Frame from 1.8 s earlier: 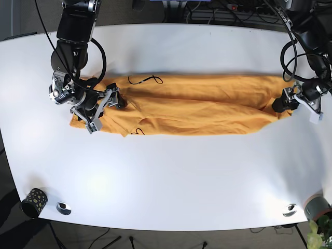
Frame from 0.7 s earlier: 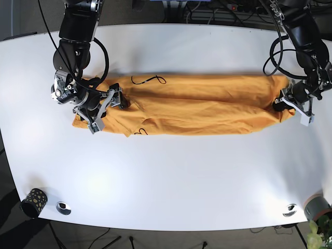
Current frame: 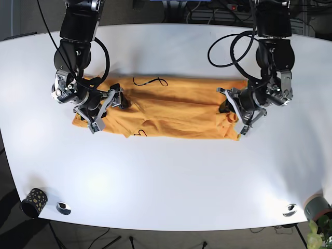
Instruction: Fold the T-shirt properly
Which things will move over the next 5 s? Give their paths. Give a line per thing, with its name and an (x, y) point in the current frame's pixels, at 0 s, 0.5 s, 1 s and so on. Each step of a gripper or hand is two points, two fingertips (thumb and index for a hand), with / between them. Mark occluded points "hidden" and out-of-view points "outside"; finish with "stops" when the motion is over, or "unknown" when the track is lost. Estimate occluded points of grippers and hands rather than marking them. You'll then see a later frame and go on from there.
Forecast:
robot's left gripper: (223, 116)/(222, 115) (193, 121)/(192, 121) (205, 128)/(192, 119) (192, 157)/(171, 139) (258, 147)/(237, 134) (285, 127)/(265, 115) (284, 121)/(264, 108) (283, 118)/(263, 105) (270, 118)/(251, 103) (271, 118)/(252, 103) (270, 112)/(252, 98)
robot's right gripper: (124, 107)/(104, 114) (129, 107)/(110, 114) (129, 107)/(109, 114) (128, 106)/(108, 114) (140, 113)/(120, 123) (181, 105)/(165, 116) (198, 108)/(184, 116) (183, 125)/(180, 126) (177, 128)/(166, 134) (190, 104)/(175, 113) (194, 115)/(192, 116)

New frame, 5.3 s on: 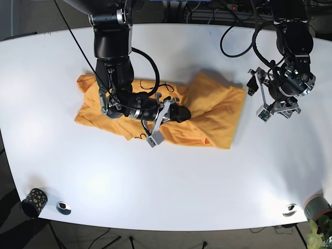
orange T-shirt: (161, 111) (158, 113) (158, 114) (158, 114) (159, 113) (163, 113) (167, 114) (166, 118) (151, 122) (144, 124) (149, 124)
robot's left gripper: (270, 111)/(252, 96) (270, 109)/(251, 94) (263, 117)/(245, 102) (235, 145)/(215, 132) (220, 133)/(204, 123) (236, 128)/(221, 118) (244, 126)/(228, 116) (235, 122)/(220, 113) (203, 117)/(188, 109) (187, 110)/(173, 104) (187, 110)/(173, 103)
robot's right gripper: (186, 118)/(185, 118) (177, 136)/(176, 136) (161, 128)/(147, 132) (99, 135)/(84, 134) (72, 110)/(61, 105) (98, 108)/(86, 104) (120, 109)/(108, 108) (104, 119)/(102, 119) (84, 129)/(82, 129) (122, 121)/(121, 122) (154, 137)/(153, 138)

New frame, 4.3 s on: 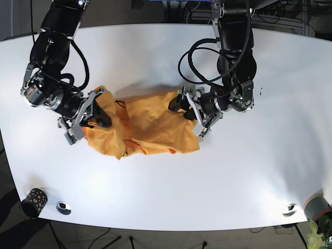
orange T-shirt: (143, 124) (147, 124) (152, 124) (156, 125) (156, 125) (156, 125) (156, 125) (156, 125) (166, 125) (179, 125) (185, 126)
robot's left gripper: (190, 111)/(176, 104) (187, 110)/(173, 103) (187, 110)/(172, 103) (196, 112)/(181, 104) (253, 114)/(236, 106) (270, 108)/(253, 100) (260, 114)/(243, 105) (205, 140)/(189, 127) (179, 135)/(164, 125) (209, 134)/(195, 125) (222, 144)/(206, 130)
robot's right gripper: (102, 126)/(100, 127) (147, 128)/(146, 129) (163, 135)/(154, 142) (155, 139)/(140, 151) (142, 121)/(128, 129) (197, 135)/(184, 143) (193, 147)/(180, 157) (138, 154)/(134, 155) (145, 151)/(141, 151) (147, 149)/(143, 150) (137, 162)/(133, 164)

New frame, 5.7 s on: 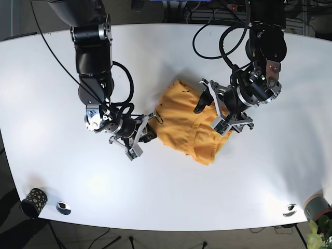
orange T-shirt: (190, 122) (208, 118) (225, 113) (246, 111) (270, 113) (294, 115) (318, 105) (319, 102) stops
robot's left gripper: (215, 128)/(199, 114) (227, 139)/(209, 126) (236, 141)/(211, 130) (255, 142)/(231, 132) (243, 131)/(222, 120) (295, 136)/(275, 130) outside/(318, 119) outside/(328, 148) (300, 173)/(277, 162) (262, 134)/(237, 124) (257, 88)/(230, 82)
robot's right gripper: (151, 136)/(146, 138) (175, 101)/(171, 104) (183, 103)/(178, 107) (170, 108)/(165, 111) (170, 110)/(165, 113) (161, 119)/(156, 122) (159, 123)/(153, 126) (153, 130)/(148, 133) (133, 141)/(128, 144) (96, 128)/(90, 130) (93, 90)/(87, 90)

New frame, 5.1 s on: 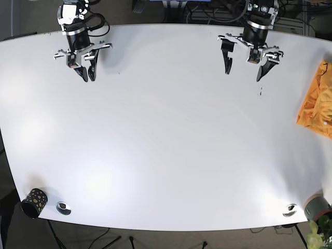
grey T-shirt: hidden hidden hidden hidden hidden hidden hidden hidden (119, 152) (154, 113) (157, 110)
robot's left gripper: (256, 79)/(229, 72) (262, 37)/(235, 33) (251, 8)/(226, 4) outside outside (229, 2)/(210, 0) (230, 4)/(211, 4) (237, 7)/(218, 7) (235, 2)/(215, 1) outside outside
robot's right gripper: (92, 82)/(86, 82) (103, 36)/(97, 37) outside outside outside (130, 8)/(126, 8) (129, 14)/(125, 14) (128, 13)/(123, 14) (130, 0)/(125, 1) outside outside

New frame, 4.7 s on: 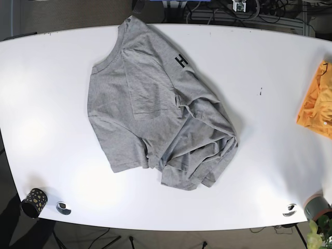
orange T-shirt: (319, 102) (319, 102) (319, 102) (319, 102) (319, 102) (319, 102) (319, 102) (314, 109) (293, 144) (271, 179) (266, 228)
human hand: outside outside outside outside outside outside outside (304, 149)/(312, 143) (284, 175)/(293, 166) (264, 201)/(273, 188) outside
robot's left gripper: outside (252, 6)/(227, 3) (259, 34)/(232, 30) (268, 77)/(240, 75) (270, 99)/(241, 97) (272, 111)/(243, 109) (272, 115)/(244, 114) (275, 124)/(247, 123) (276, 133)/(248, 133) (273, 156)/(247, 158) (242, 159)/(218, 156)
robot's right gripper: outside outside outside (93, 29)/(87, 29) (97, 68)/(83, 68) (89, 101)/(77, 98) (83, 100)/(75, 94) (94, 96)/(86, 91) (102, 92)/(100, 90) stops

